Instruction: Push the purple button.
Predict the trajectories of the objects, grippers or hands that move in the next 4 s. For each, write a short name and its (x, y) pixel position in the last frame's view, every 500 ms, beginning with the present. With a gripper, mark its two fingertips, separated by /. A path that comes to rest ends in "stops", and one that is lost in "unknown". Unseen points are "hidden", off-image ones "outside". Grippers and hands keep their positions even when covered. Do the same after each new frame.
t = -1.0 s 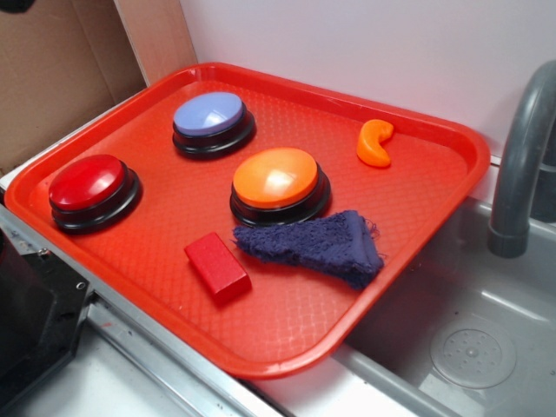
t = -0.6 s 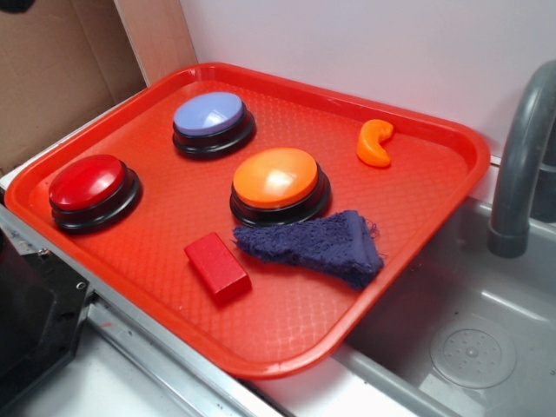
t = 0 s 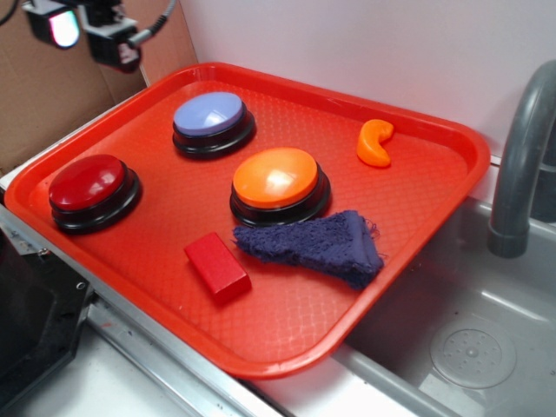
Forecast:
robot's right gripper: (81, 42)/(131, 62) (177, 50)/(218, 77) (185, 77)/(223, 100) (191, 93)/(230, 115) (184, 102)/(223, 124) (184, 102)/(221, 122) (139, 74)/(175, 92) (114, 42)/(154, 58) (105, 29)/(147, 47)

